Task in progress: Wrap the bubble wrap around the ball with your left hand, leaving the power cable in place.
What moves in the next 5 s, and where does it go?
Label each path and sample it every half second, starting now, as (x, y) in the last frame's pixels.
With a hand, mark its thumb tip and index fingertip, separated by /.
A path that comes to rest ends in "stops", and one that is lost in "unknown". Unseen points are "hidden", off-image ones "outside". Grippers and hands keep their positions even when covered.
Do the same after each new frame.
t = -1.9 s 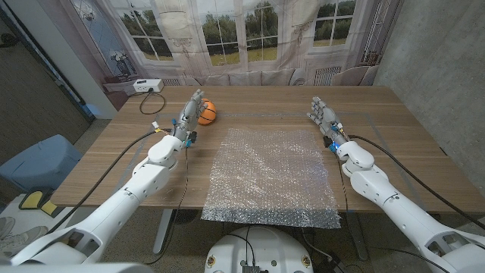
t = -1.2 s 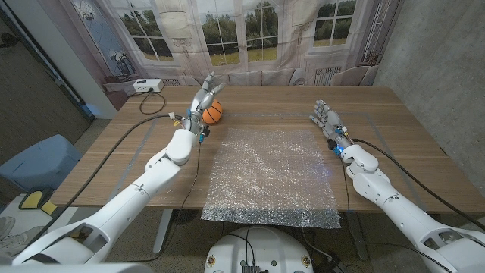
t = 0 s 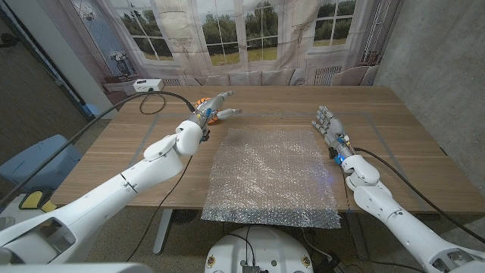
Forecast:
clear bubble wrap sheet: (271, 174) (271, 174) (271, 174) (271, 174) (271, 174) (271, 174) (268, 173) (264, 170) (261, 164) (256, 152) (249, 139)
left robot hand: (242, 111)/(233, 93) (241, 121)/(237, 103) (241, 129)/(240, 112) (240, 135)/(239, 120) (239, 139)/(238, 126) (238, 143)/(235, 131) (236, 143)/(234, 134) (234, 138)/(234, 131) (232, 128)/(232, 121) (228, 114)/(229, 106) (220, 101)/(221, 93)

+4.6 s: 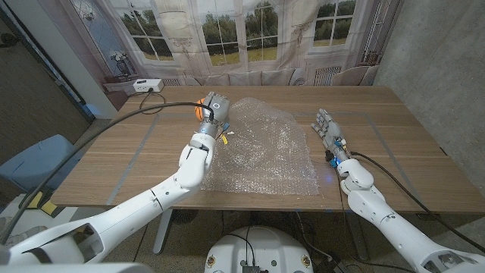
clear bubble wrap sheet: (255, 149) (248, 137) (240, 127) (233, 123) (231, 128) (230, 129) (230, 129) (230, 129) (232, 130) (233, 130) (230, 128)
left robot hand: (227, 111)/(228, 102) (218, 99)/(219, 90) (210, 89)/(211, 81) (204, 86)/(203, 77) (201, 87)/(196, 74) (199, 90)/(189, 76) (206, 94)/(196, 80) (211, 96)/(201, 84) (215, 103)/(210, 89) (214, 111)/(209, 94) (207, 115)/(201, 100)

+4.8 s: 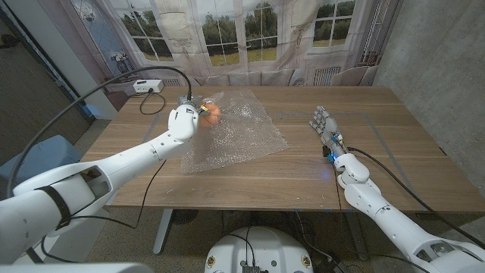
small orange basketball: (208, 114) (204, 114) (203, 113) (207, 112) (209, 112) (209, 112) (212, 112) (221, 111) (228, 109) stops
clear bubble wrap sheet: (231, 129) (228, 126) (228, 125) (233, 126) (235, 125) (238, 124) (241, 126) (248, 128) (254, 130) stops
left robot hand: (209, 114)/(202, 99) (205, 118)/(198, 103) (205, 119)/(199, 103) (211, 116)/(206, 98) (212, 115)/(207, 98) (214, 113)/(208, 97) (217, 109)/(210, 95) (225, 105)/(217, 93) (234, 106)/(224, 90) (236, 103)/(222, 84) (232, 94)/(220, 74)

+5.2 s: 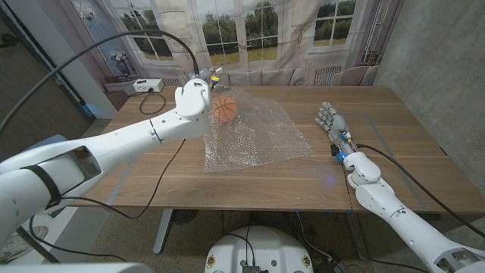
small orange basketball: (224, 109) (224, 109) (225, 109) (225, 110) (226, 111) (227, 112) (228, 111) (230, 107) (233, 92) (241, 81) (255, 75)
clear bubble wrap sheet: (251, 132) (251, 132) (251, 132) (251, 132) (251, 133) (251, 135) (253, 135) (255, 132) (256, 121) (262, 112) (274, 105)
left robot hand: (230, 89)/(221, 69) (231, 88)/(221, 70) (238, 96)/(224, 81) (240, 105)/(229, 91) (240, 108)/(231, 94) (239, 111)/(233, 97) (238, 112)/(233, 97) (238, 108)/(231, 92) (243, 95)/(234, 78) (251, 84)/(241, 66) (265, 77)/(252, 60)
right robot hand: (315, 119)/(323, 103) (316, 120)/(324, 103) (316, 120)/(323, 104) (315, 121)/(323, 105) (315, 120)/(322, 104) (315, 120)/(322, 104) (313, 119)/(320, 103) (310, 115)/(315, 100) (304, 104)/(308, 89) (295, 93)/(299, 78) (289, 95)/(293, 78)

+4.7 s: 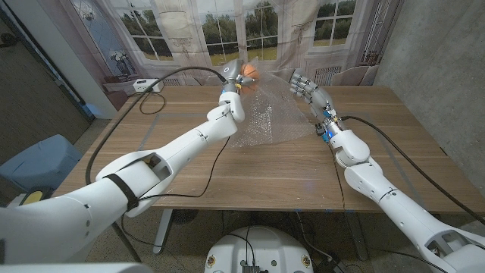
small orange basketball: (246, 77) (261, 74) (276, 71) (282, 79) (283, 88) (276, 97) (267, 111) (263, 126) (262, 131) (260, 128) (254, 115)
clear bubble wrap sheet: (266, 109) (279, 103) (292, 96) (298, 94) (300, 94) (293, 98) (283, 110) (276, 124) (273, 131) (269, 129) (261, 116)
left robot hand: (255, 80)/(245, 61) (272, 76)/(257, 58) (289, 72)/(269, 55) (293, 79)/(276, 62) (294, 88)/(280, 70) (287, 99)/(279, 79) (277, 114)/(273, 95) (273, 129)/(270, 109) (270, 136)/(270, 116) (268, 135)/(270, 116) (264, 122)/(267, 104)
right robot hand: (290, 89)/(295, 73) (288, 99)/(291, 81) (286, 108)/(288, 89) (286, 113)/(289, 99) (290, 115)/(291, 103) (300, 114)/(297, 98) (306, 117)/(306, 97) (307, 116)/(310, 99) (309, 110)/(313, 94) (310, 104)/(316, 85) (308, 100)/(314, 82)

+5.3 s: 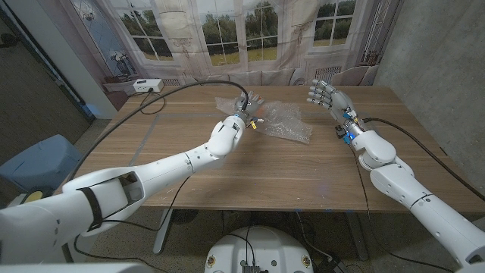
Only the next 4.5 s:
small orange basketball: (249, 111) (249, 110) (254, 108) (255, 108) (249, 109) (246, 109) (255, 109) stops
clear bubble wrap sheet: (264, 118) (266, 113) (264, 108) (264, 111) (259, 111) (252, 108) (260, 112) stops
left robot hand: (262, 120)/(264, 100) (263, 109)/(255, 93) (251, 86)/(239, 73) (245, 81)/(233, 76) (247, 91)/(234, 82) (228, 96)/(212, 87) (222, 89)/(204, 78) (227, 70)/(210, 56) (231, 51)/(213, 38) (228, 48)/(212, 41)

